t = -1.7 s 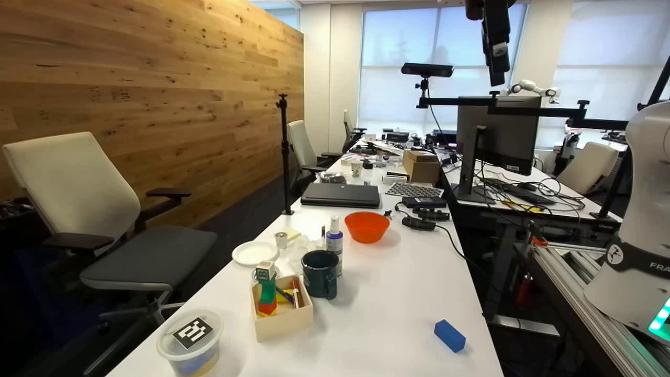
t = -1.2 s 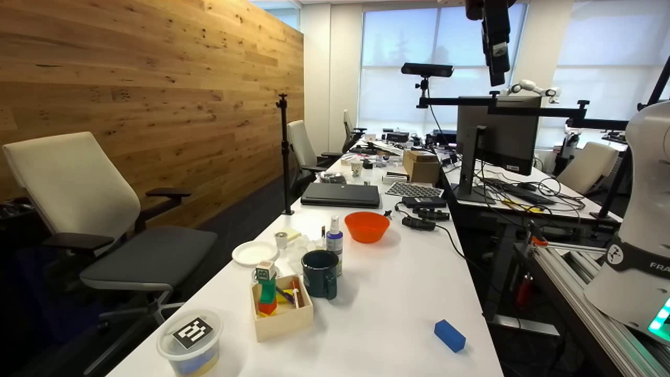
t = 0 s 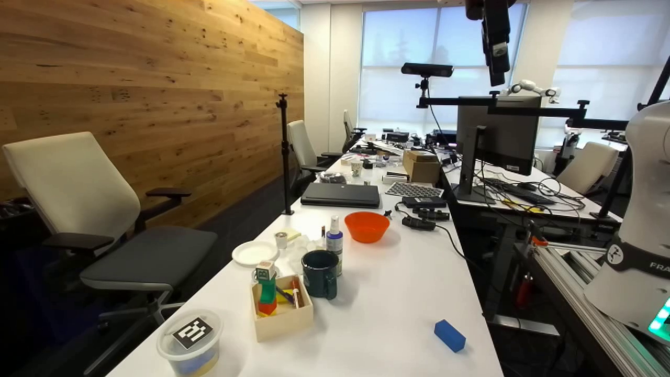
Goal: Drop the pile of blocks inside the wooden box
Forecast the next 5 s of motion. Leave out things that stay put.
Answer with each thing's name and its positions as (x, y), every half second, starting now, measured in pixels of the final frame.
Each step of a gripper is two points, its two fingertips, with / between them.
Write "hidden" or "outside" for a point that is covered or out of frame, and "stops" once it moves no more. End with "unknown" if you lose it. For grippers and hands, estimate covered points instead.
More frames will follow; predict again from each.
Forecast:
gripper: (496, 85)/(498, 75) (496, 85)/(498, 75) (489, 87)/(490, 77) (450, 98)/(447, 83) (425, 115)/(436, 97) (408, 125)/(425, 109) (404, 129)/(415, 114) (389, 156)/(388, 145) (394, 191)/(411, 190) (399, 216)/(426, 217) (395, 233)/(419, 236)

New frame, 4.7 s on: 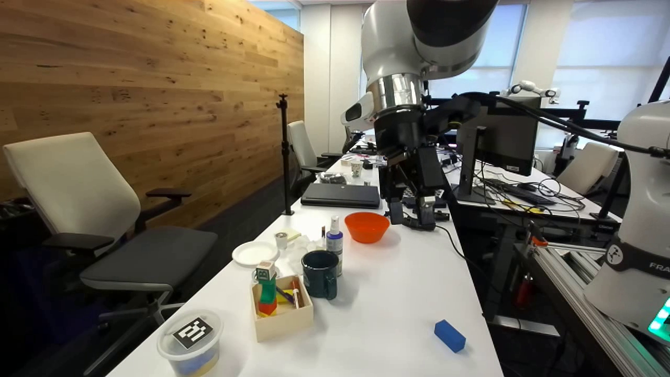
gripper: (398, 224)/(425, 225) (394, 234)/(418, 236) (377, 242)/(392, 249) (340, 251)/(347, 261) (311, 270)/(315, 283) (294, 294)/(295, 311) (279, 302)/(276, 319) (278, 304)/(274, 322) (269, 306)/(263, 322) (260, 322)/(253, 342) (259, 340)/(252, 362)

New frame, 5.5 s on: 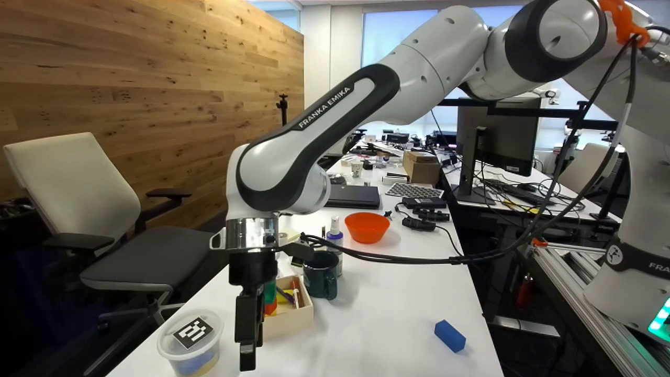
gripper: (258, 346)/(250, 368) (263, 351)/(257, 373) (270, 357)/outside (273, 364)/outside (273, 366)/outside (271, 357)/outside (267, 361)/outside (260, 368)/outside (260, 370)/outside (263, 372)/outside outside

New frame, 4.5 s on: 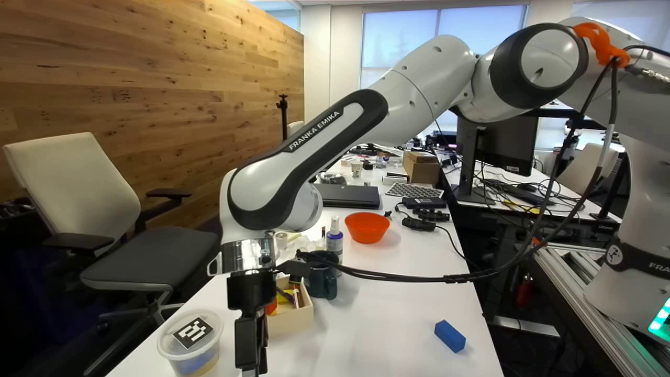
stack of coloured blocks: (267, 289) (267, 289) (267, 289) hidden hidden hidden hidden hidden hidden (259, 301) (259, 301)
clear plastic container: hidden hidden (263, 376) (249, 374) (249, 374) (249, 376) (249, 376) (249, 376) hidden hidden hidden
gripper: (263, 372)/outside outside outside outside outside outside outside outside outside (269, 305)/(249, 315) (244, 245)/(217, 258)

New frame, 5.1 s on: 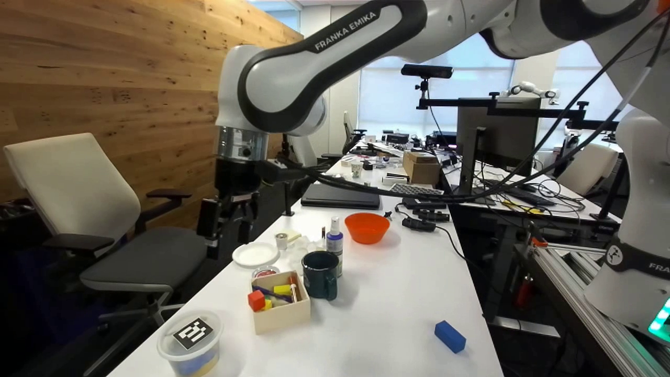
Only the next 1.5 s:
gripper: (243, 242)/(215, 257) (258, 254)/(227, 287) (266, 235)/(231, 259) (267, 226)/(233, 246)

